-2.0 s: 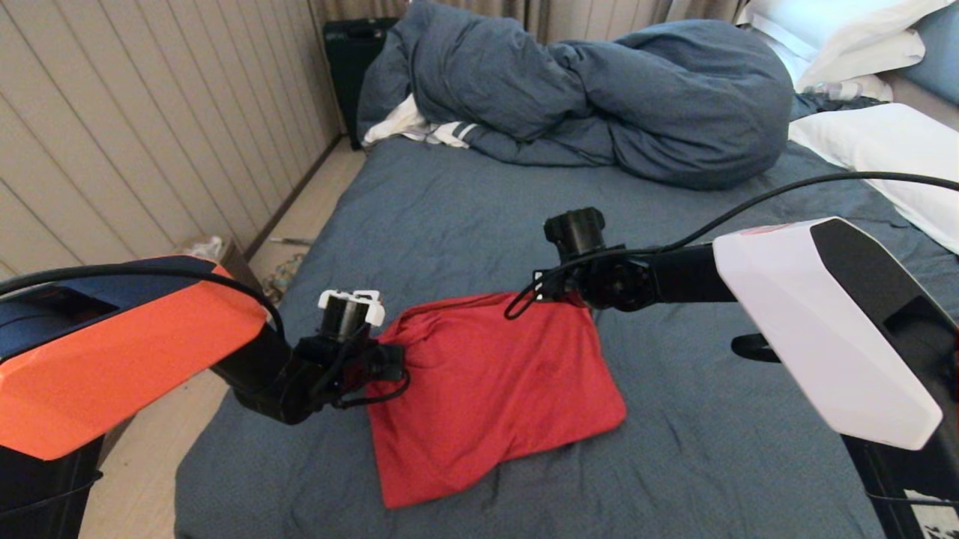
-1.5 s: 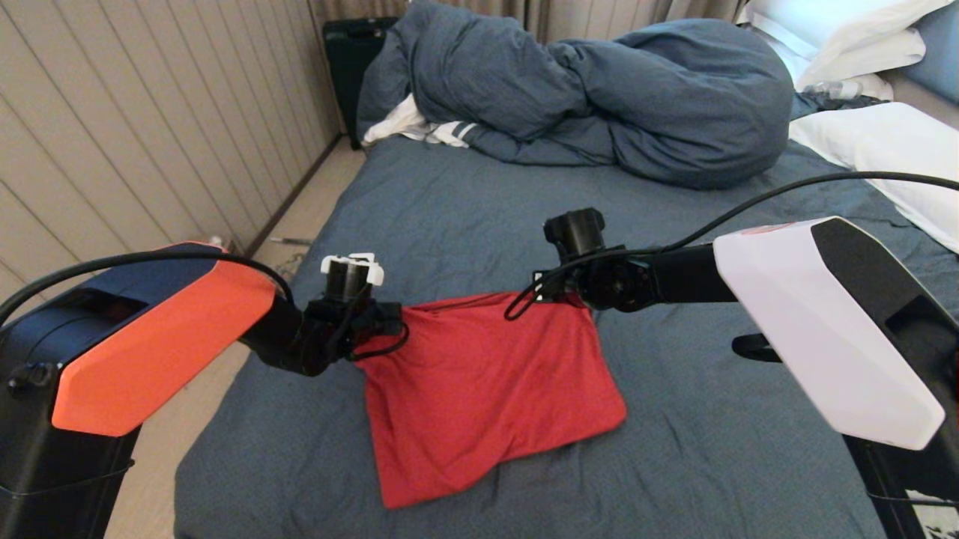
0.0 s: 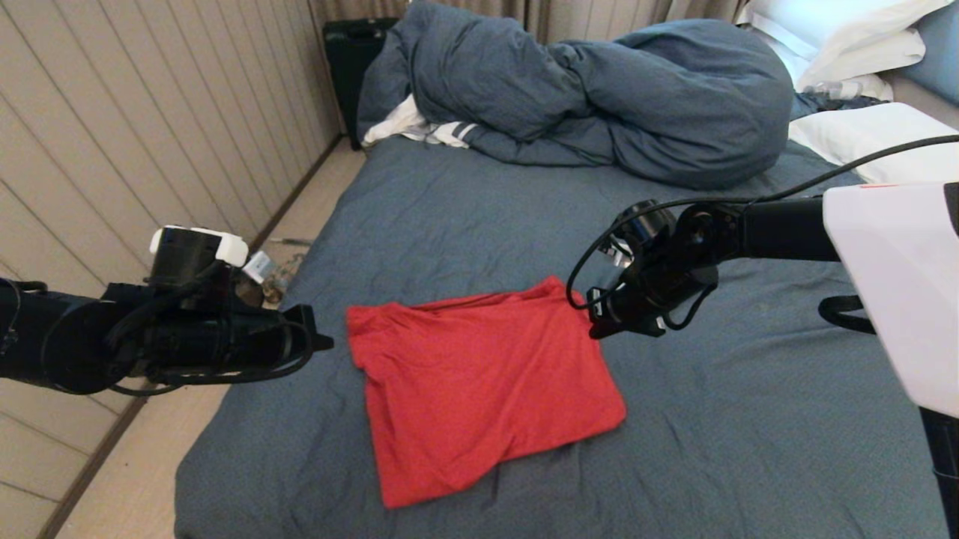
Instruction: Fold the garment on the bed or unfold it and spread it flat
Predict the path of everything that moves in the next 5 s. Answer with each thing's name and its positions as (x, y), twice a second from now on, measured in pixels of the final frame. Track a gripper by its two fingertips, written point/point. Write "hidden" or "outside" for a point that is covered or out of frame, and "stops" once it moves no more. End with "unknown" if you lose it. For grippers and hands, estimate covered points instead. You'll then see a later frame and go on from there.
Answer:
red garment: (482, 385) (482, 385) (482, 385) (483, 385) (484, 385) (504, 381) (540, 378) (548, 376) (539, 377) (521, 384) (502, 391)
robot's right gripper: (588, 334)/(591, 335) (577, 345)/(613, 344) (550, 363)/(597, 359) (549, 375)/(578, 371) (568, 367)/(571, 366) (613, 345)/(616, 345) (654, 340)/(656, 341) (667, 322)/(671, 322) (584, 317)/(588, 317) (495, 361)/(498, 360) (457, 387)/(460, 385)

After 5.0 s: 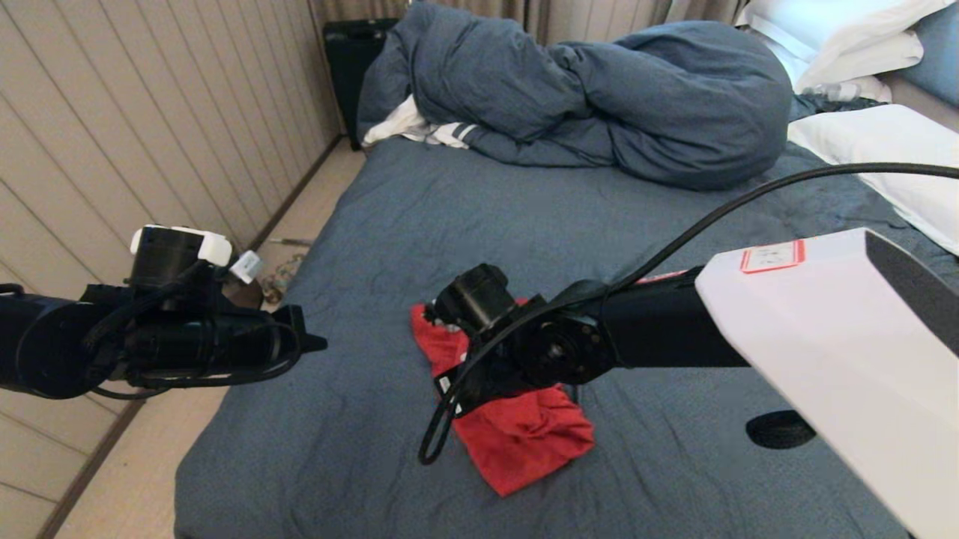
robot's left gripper: (321, 343)/(322, 343) (322, 344)/(323, 344) (322, 344)/(323, 344) (323, 347)/(324, 347) (355, 337)/(355, 336) (424, 343)/(425, 343) (416, 326)/(417, 326) (417, 320)/(418, 320) (418, 314)/(418, 314) (447, 316)/(447, 316) (478, 340)/(478, 341)
robot's right gripper: (457, 387)/(460, 385) (438, 410)/(467, 391) (439, 372)/(480, 352) (540, 298)/(542, 297) (555, 309)/(557, 309) (514, 362)/(516, 362) (498, 417)/(499, 417) (502, 465)/(504, 464) (507, 437)/(510, 436) (543, 343)/(545, 343) (537, 370)/(539, 370)

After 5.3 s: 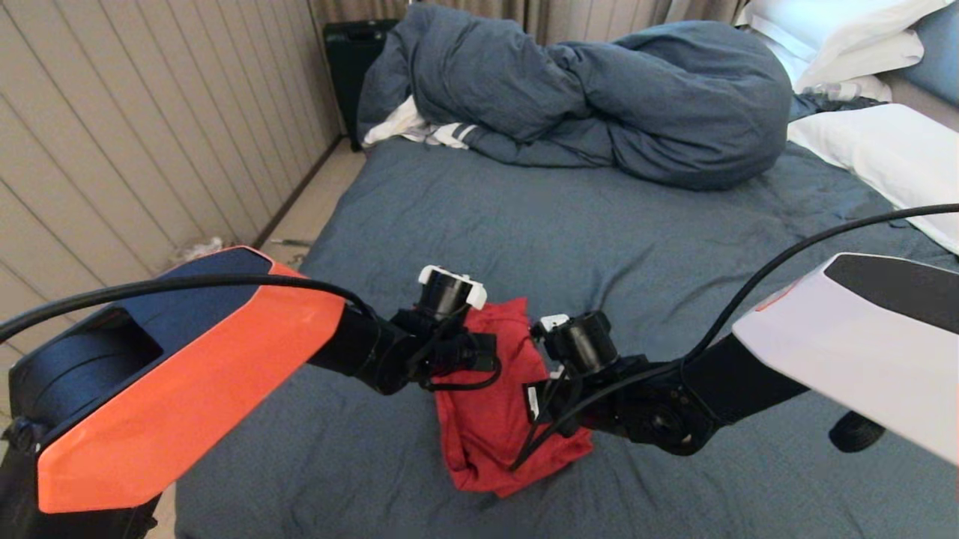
robot's left gripper: (478, 347)/(479, 347) (467, 345)/(468, 345) (445, 329)/(446, 329) (428, 315)/(429, 315) (385, 284)/(386, 283) (39, 313)/(40, 313) outside outside (10, 524)/(12, 523) outside outside
robot's right gripper: (534, 393)/(536, 393) (560, 429)/(562, 429) (592, 456)/(593, 455) (607, 447)/(609, 446) (631, 368)/(633, 368) (907, 371)/(910, 371) outside outside outside outside outside

